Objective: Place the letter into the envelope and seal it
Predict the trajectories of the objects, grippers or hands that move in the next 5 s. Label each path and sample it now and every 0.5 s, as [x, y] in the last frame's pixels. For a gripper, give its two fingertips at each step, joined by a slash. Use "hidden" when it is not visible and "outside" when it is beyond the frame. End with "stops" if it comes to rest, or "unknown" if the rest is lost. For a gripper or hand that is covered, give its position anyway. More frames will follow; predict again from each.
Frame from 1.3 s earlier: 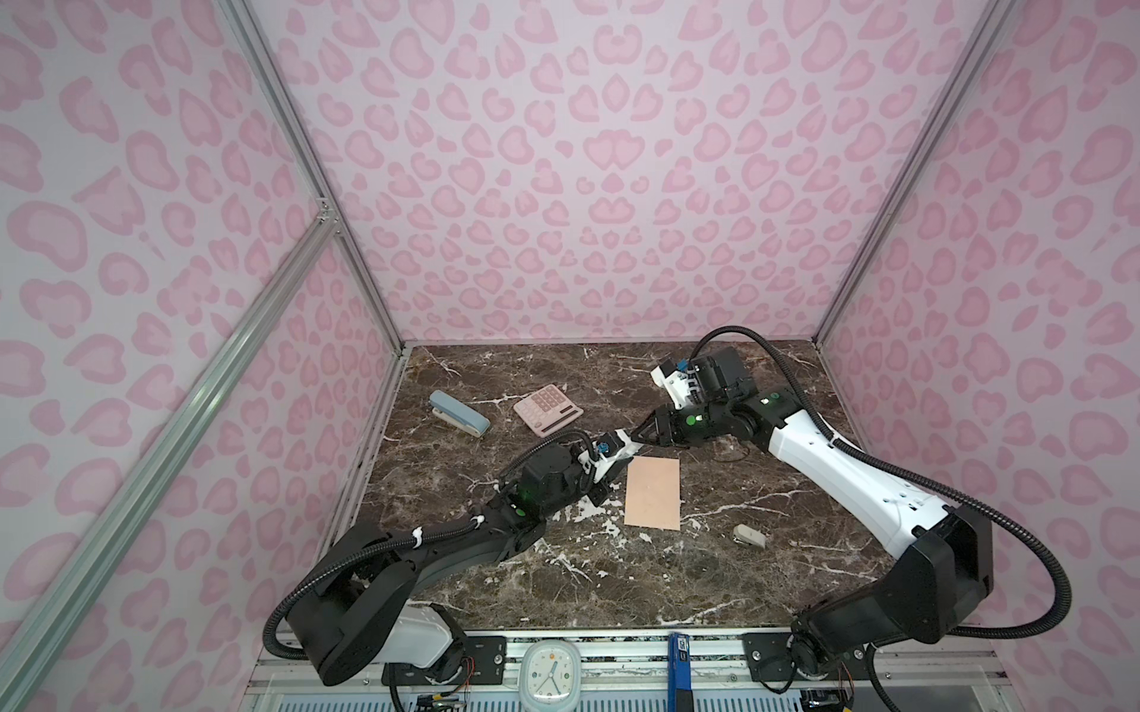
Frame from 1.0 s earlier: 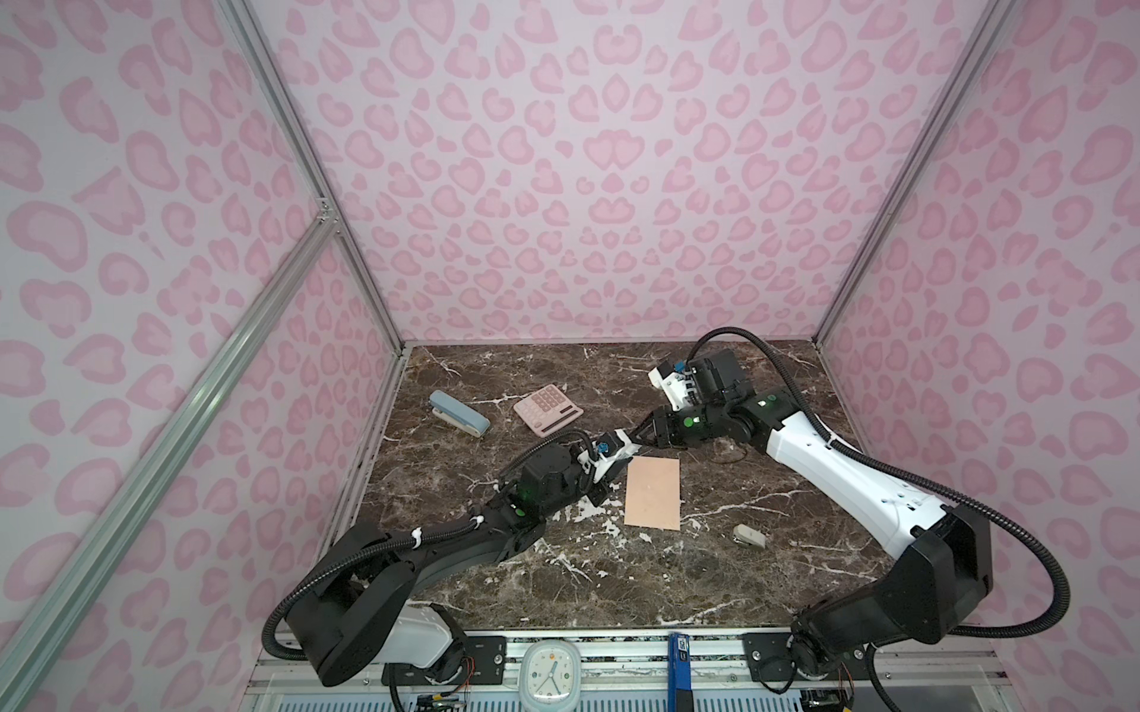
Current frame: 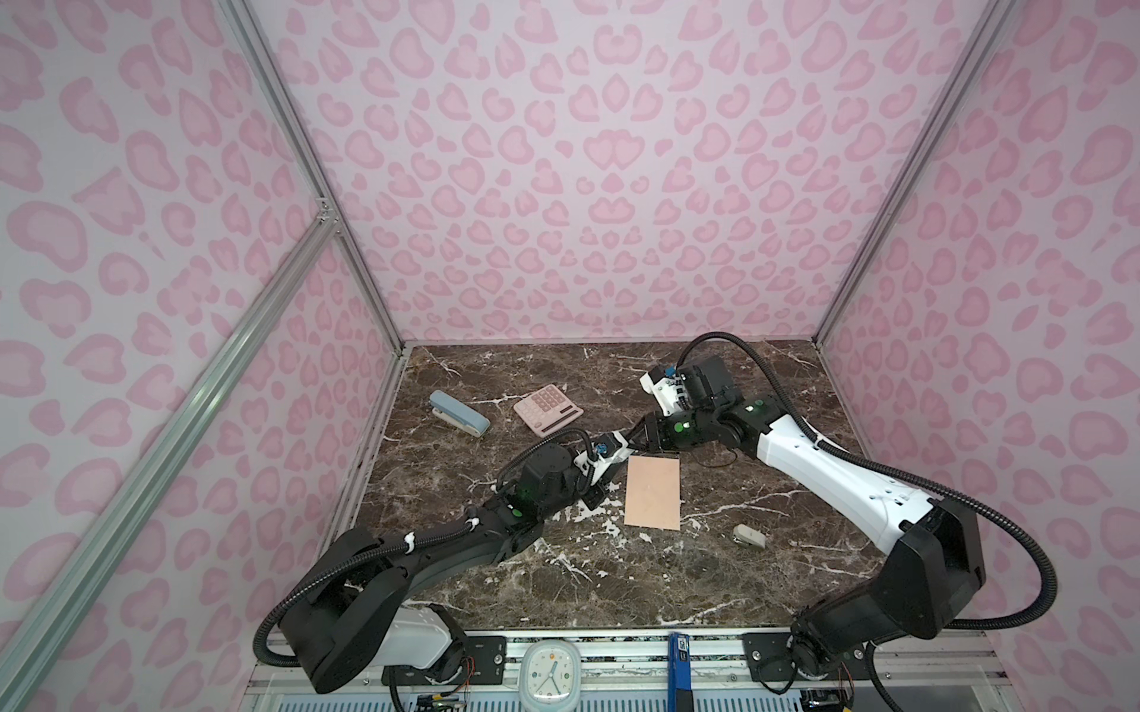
white glue stick: [618, 456] [620, 454] [617, 449] [604, 452] [589, 457] [574, 461] [566, 481] [558, 498] stops
robot's left gripper: [618, 452]/[626, 462] [621, 445]/[629, 456] [618, 443]/[627, 454] [606, 444]/[615, 454] [583, 445]/[594, 450] [567, 464]/[579, 465] [559, 484]/[571, 483] [554, 494]/[565, 492] [552, 494]/[563, 493] [545, 496]/[566, 492] [541, 495]/[569, 491]
robot's right gripper: [622, 445]/[630, 445] [633, 426]/[645, 427] [655, 405]/[669, 407] [657, 424]/[671, 426] [648, 423]/[662, 425] [637, 436]/[652, 437] [633, 443]/[647, 444] stops

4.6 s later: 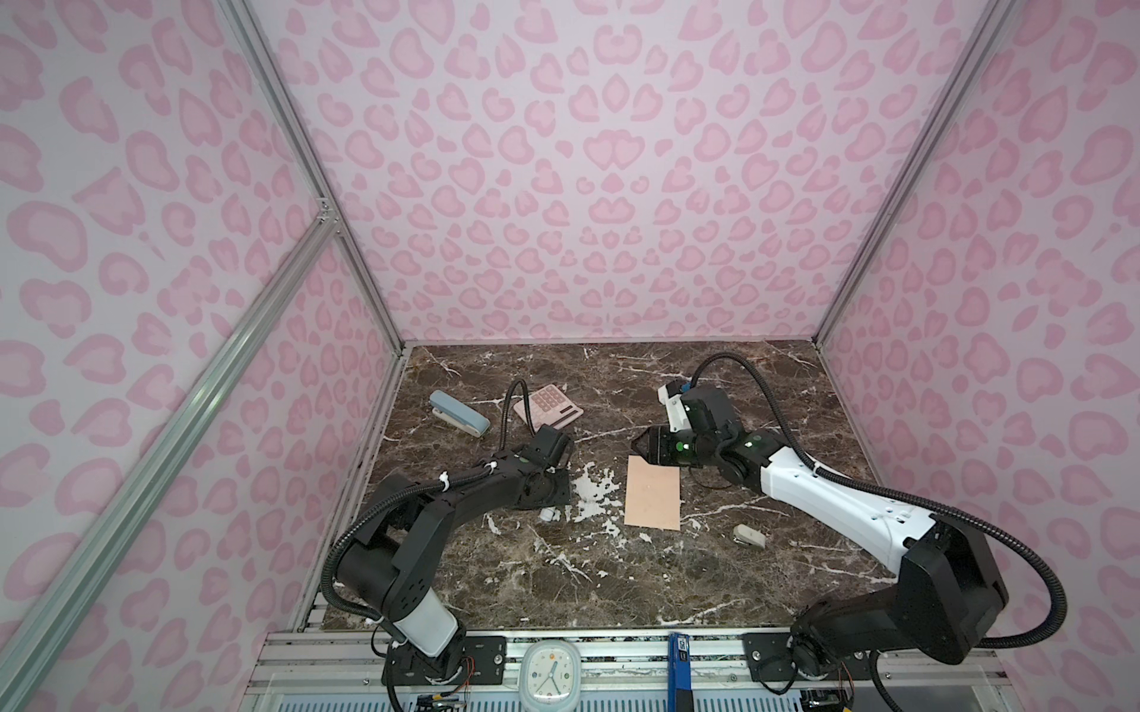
robot's left gripper: [544, 496]/[566, 493] [541, 492]/[570, 488] [533, 465]/[570, 462] [461, 432]/[510, 423] [409, 458]/[455, 436] [407, 461]/[452, 441] [419, 450]/[465, 437] [420, 440]/[465, 429] stops
robot's right gripper: [632, 445]/[647, 446] [632, 445]/[647, 446] [633, 446]/[648, 447] [680, 427]/[703, 426] [779, 418]/[810, 425] [779, 443]/[809, 450] [772, 433]/[801, 439] [762, 430]/[808, 439] stops

